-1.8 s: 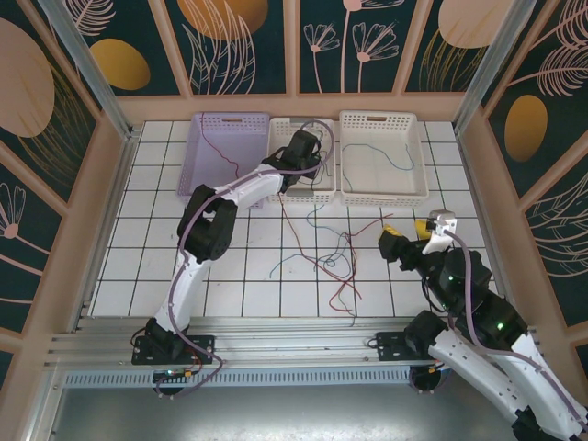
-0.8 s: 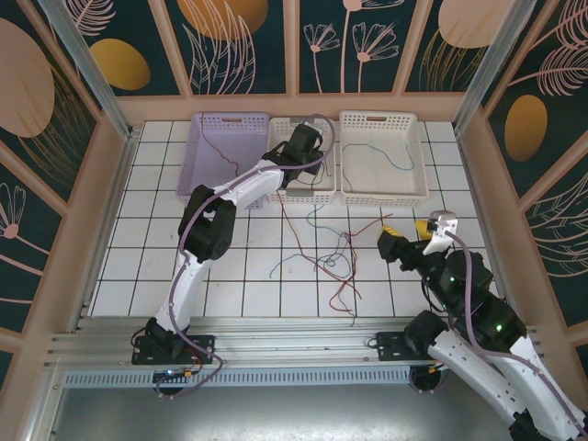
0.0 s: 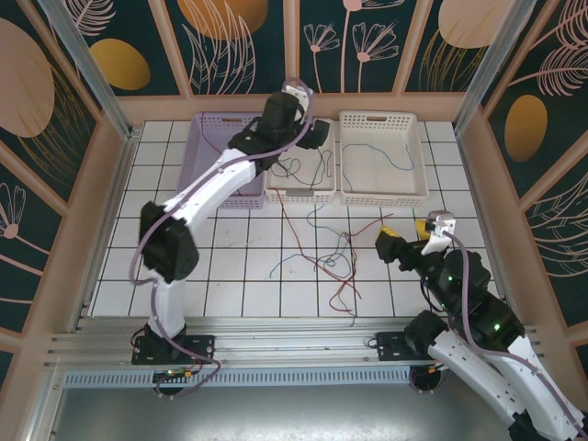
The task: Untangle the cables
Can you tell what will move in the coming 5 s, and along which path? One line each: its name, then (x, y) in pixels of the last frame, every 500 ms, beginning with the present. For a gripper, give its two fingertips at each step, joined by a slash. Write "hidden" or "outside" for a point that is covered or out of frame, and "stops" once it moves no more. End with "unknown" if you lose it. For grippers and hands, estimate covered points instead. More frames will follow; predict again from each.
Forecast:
red cable: (354, 263) (354, 263) (352, 262) (349, 261) (336, 258) (314, 252) (306, 250) stops
black cable: (337, 267) (337, 267) (337, 268) (337, 268) (333, 266) (320, 258) (311, 248) (310, 239) (310, 241) (311, 248) (311, 247)
blue cable: (321, 250) (321, 250) (320, 250) (320, 250) (315, 248) (307, 244) (306, 238) (308, 238) (309, 242) stops
robot's left gripper: (292, 116)/(321, 125) (256, 172)/(288, 179) (244, 183)/(276, 189) (245, 185)/(277, 189) (247, 188)/(278, 192) (266, 194)/(293, 202) (291, 200)/(305, 209) (303, 207)/(305, 209) (305, 207)/(310, 214) (313, 220)/(317, 226) (311, 223)/(312, 225)
robot's right gripper: (382, 226)/(414, 222) (359, 209)/(392, 208) (344, 237)/(374, 240) (342, 248)/(364, 251) (346, 247)/(346, 247) (323, 220)/(323, 220) (309, 225)/(309, 225) stops

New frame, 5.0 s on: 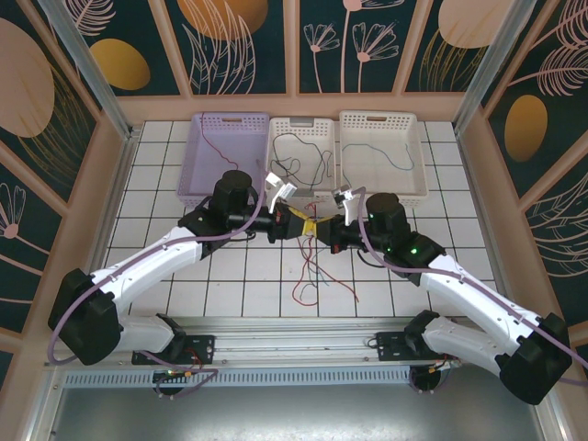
red cable: (307, 252) (306, 252) (312, 266) (313, 278) (311, 282) (303, 270) (302, 237) (304, 217) (304, 213) (306, 223) (303, 238)
black cable: (311, 247) (311, 250) (308, 268) (305, 274) (304, 276) (301, 268) (311, 243) (319, 229) (321, 229) (317, 247) (312, 251)
blue cable: (311, 244) (311, 244) (312, 273) (303, 284) (300, 285) (300, 282) (312, 262) (321, 255) (321, 262) stops
robot's left gripper: (311, 223)/(312, 225) (306, 223)/(306, 223) (291, 206)/(291, 206) (294, 205)/(294, 205) (279, 231)/(279, 231) (279, 250)/(279, 250) (286, 255)/(286, 255) (292, 256)/(292, 256) (285, 236)/(294, 244) (278, 213)/(290, 233) (270, 212)/(282, 237)
robot's right gripper: (313, 226)/(313, 226) (314, 228)/(314, 228) (321, 241)/(327, 239) (323, 244)/(336, 242) (309, 271)/(322, 269) (307, 253)/(308, 253) (319, 187)/(319, 187) (333, 169)/(333, 169) (341, 163)/(341, 163) (321, 191)/(322, 191) (323, 196)/(323, 196)

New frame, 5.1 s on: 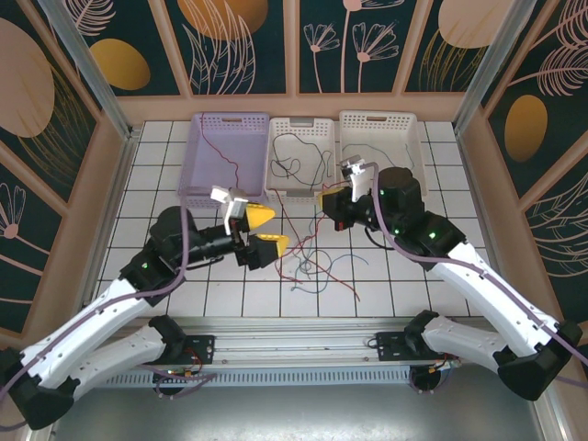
red cable: (302, 241) (293, 249) (286, 255) (283, 252) (279, 248) (284, 235) (286, 235) (283, 235) (268, 228) (249, 212) (236, 187)
black cable: (311, 252) (310, 255) (310, 257) (309, 260) (308, 264) (308, 265) (308, 265) (308, 262) (318, 256) (337, 249) (351, 233)
robot's left gripper: (275, 213)/(287, 237) (293, 220)/(306, 240) (303, 224)/(309, 236) (306, 233)/(306, 233) (300, 227)/(300, 227) (298, 216)/(298, 216) (299, 215)/(299, 215) (298, 214)/(298, 214) (282, 217)/(282, 217) (264, 203)/(264, 203) (251, 176)/(251, 176)
robot's right gripper: (320, 197)/(320, 197) (307, 204)/(307, 204) (294, 211)/(295, 211) (293, 211)/(294, 211) (309, 216)/(321, 208) (307, 252)/(320, 240) (293, 254)/(304, 237) (279, 243)/(288, 233) (319, 217)/(320, 217) (368, 216)/(368, 217) (382, 197)/(382, 197)

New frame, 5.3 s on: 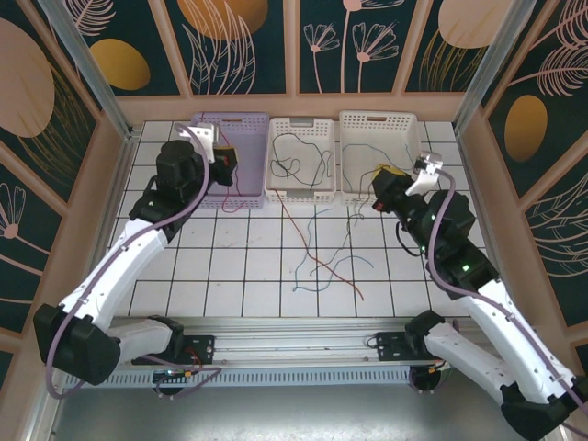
red cable: (229, 170) (230, 168) (231, 167) (232, 164) (237, 159) (241, 159) (244, 163) (247, 156) (251, 150) stops
black cable: (353, 218) (336, 193) (319, 169) (306, 151) (307, 155) (306, 161) (307, 168) (309, 165) (310, 155) (306, 139) (300, 136)
robot's left gripper: (233, 149)/(233, 149) (214, 142)/(214, 142) (219, 138)/(219, 138) (235, 142)/(235, 142) (238, 143)/(238, 143) (243, 124)/(243, 124) (246, 145)/(246, 145) (242, 151)/(254, 149) (225, 132)/(252, 126) (186, 142)/(214, 131) (176, 164)/(204, 153)
robot's right gripper: (378, 167)/(378, 167) (348, 119)/(349, 119) (311, 82)/(312, 82) (306, 82)/(306, 82) (304, 97)/(305, 97) (306, 99)/(306, 99) (307, 102)/(307, 102) (307, 100)/(308, 100) (313, 90)/(313, 90) (308, 80)/(308, 80) (303, 79)/(304, 79)

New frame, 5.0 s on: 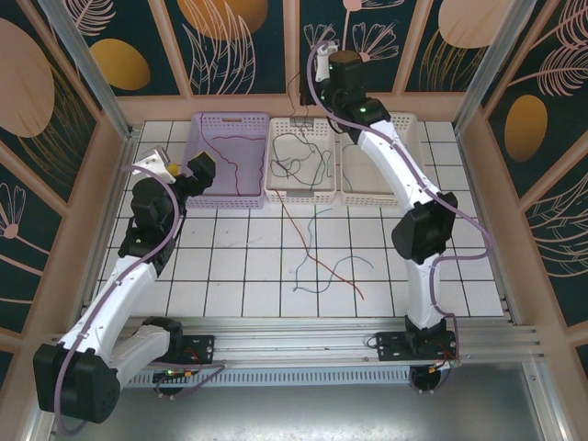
black cable: (300, 136) (300, 151) (300, 165) stops
robot's left gripper: (176, 164)/(204, 153) (175, 164)/(203, 152) (176, 164)/(203, 153) (176, 165)/(204, 153) (181, 165)/(209, 154) (193, 159)/(222, 151) stops
robot's right gripper: (303, 78)/(304, 78) (300, 128)/(301, 128) (305, 149)/(305, 149) (306, 151)/(312, 151) (300, 139)/(315, 139) (298, 218)/(317, 215) (288, 267)/(310, 260) (284, 294)/(313, 280) (287, 293)/(306, 283) (295, 289)/(295, 289) (295, 246)/(295, 246)

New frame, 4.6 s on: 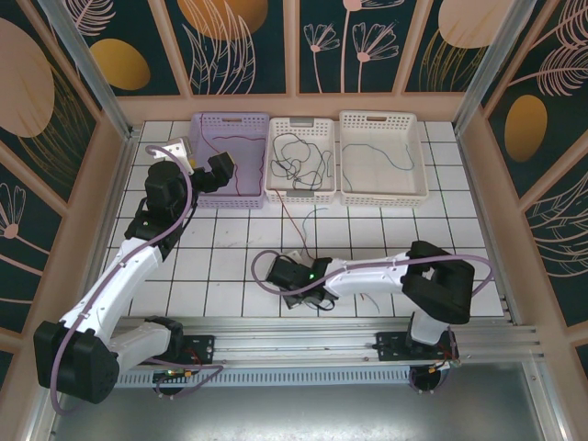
blue cable: (321, 267) (313, 265) (350, 209) (368, 168) (379, 163) (382, 164) (385, 163) (388, 160) (393, 158) (397, 159) (398, 159)
robot's left gripper: (195, 161)/(225, 154) (195, 161)/(225, 154) (195, 162)/(225, 155) (198, 163)/(228, 156) (200, 164)/(229, 157) (202, 165)/(232, 159) (203, 165)/(232, 158) (205, 164)/(234, 158) (243, 181)/(270, 177) (273, 202)/(301, 201) (280, 225)/(307, 225)
robot's right gripper: (296, 288)/(296, 288) (299, 238)/(299, 237) (336, 170)/(336, 170) (382, 114)/(382, 115) (385, 112)/(385, 112) (386, 132)/(386, 132) (376, 149)/(381, 151) (370, 132)/(388, 140) (375, 128)/(401, 138) (386, 172)/(420, 178) (394, 197)/(428, 203)

